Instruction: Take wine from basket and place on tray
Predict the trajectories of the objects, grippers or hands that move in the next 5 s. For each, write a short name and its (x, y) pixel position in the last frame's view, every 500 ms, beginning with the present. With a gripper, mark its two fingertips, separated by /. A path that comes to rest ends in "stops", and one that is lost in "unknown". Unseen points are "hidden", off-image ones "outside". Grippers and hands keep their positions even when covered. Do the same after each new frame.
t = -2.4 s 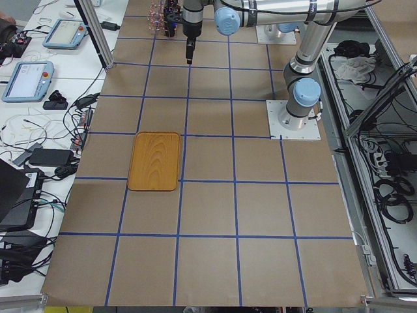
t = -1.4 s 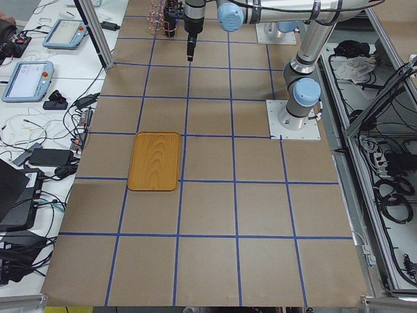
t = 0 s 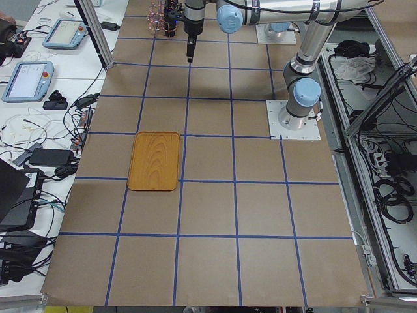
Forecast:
dark wine bottle: hidden hidden hidden hidden hidden hidden hidden hidden (209, 20) (209, 31) (210, 43)
robot's left gripper: (190, 62)/(193, 49) (190, 62)/(192, 49) (190, 62)/(193, 50) (190, 63)/(192, 50) (190, 63)/(192, 50) (190, 63)/(192, 50) (190, 63)/(192, 50) (190, 63)/(192, 50) (189, 65)/(190, 52) (185, 73)/(187, 59) (183, 75)/(184, 60)
robot's right gripper: outside outside outside outside outside outside outside outside (208, 2)/outside (210, 21)/(211, 18) (210, 31)/(212, 27)

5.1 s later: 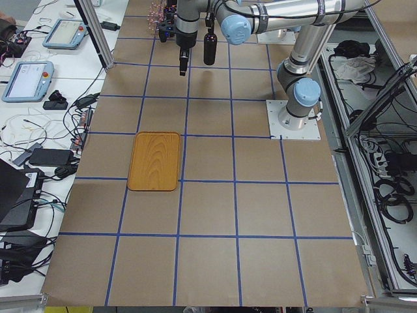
dark wine bottle: (210, 47) (211, 53) (211, 58) (211, 58) stops
robot's left gripper: (182, 76)/(184, 61) (182, 78)/(184, 63) (182, 78)/(184, 64) (183, 78)/(184, 63) (183, 78)/(185, 63) (183, 78)/(185, 63) (183, 78)/(185, 63) (183, 78)/(185, 63) (185, 70)/(186, 55) (191, 52)/(191, 38) (203, 35)/(204, 23)
robot's right gripper: (210, 32)/(211, 28) (211, 36)/(213, 32) (210, 44)/(212, 40) (210, 43)/(211, 39) (211, 44)/(212, 40) (210, 44)/(211, 41) (208, 46)/(211, 38) (204, 38)/(208, 28) (196, 8)/outside outside outside

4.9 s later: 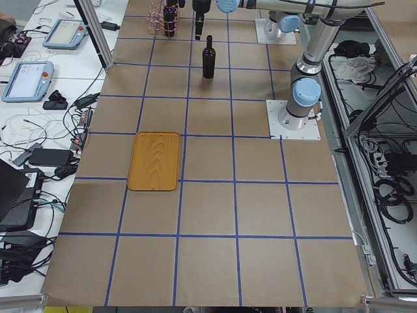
dark wine bottle: (208, 60) (208, 60) (208, 60) (208, 60) (208, 60) (208, 60) (209, 60) (209, 61) (191, 65) (174, 78) (161, 107)
robot's left gripper: (199, 38)/(200, 25) (209, 36)/(210, 24) (206, 43)/(208, 32) (204, 48)/(206, 38) (208, 50)/(209, 43) (210, 50)/(211, 43) (209, 49)/(210, 43) (210, 48)/(210, 45) (192, 46)/(193, 42) (168, 65)/(170, 60) (153, 98)/(155, 93)

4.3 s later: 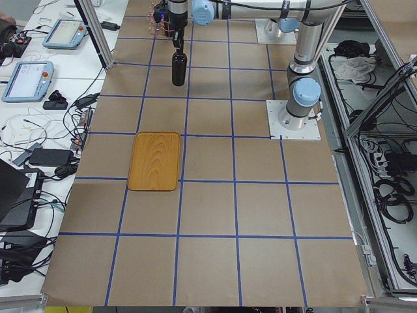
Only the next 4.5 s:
dark wine bottle: (179, 67) (166, 96) (153, 125) (149, 137) (150, 143) (152, 147) stops
robot's left gripper: (176, 55)/(178, 51) (157, 86)/(159, 81) (149, 114)/(151, 108) (146, 127)/(148, 122) (148, 131)/(150, 125) (149, 134)/(151, 128) (151, 128)/(156, 111) (161, 93)/(164, 77) (177, 52)/(179, 39) (190, 44)/(193, 32)

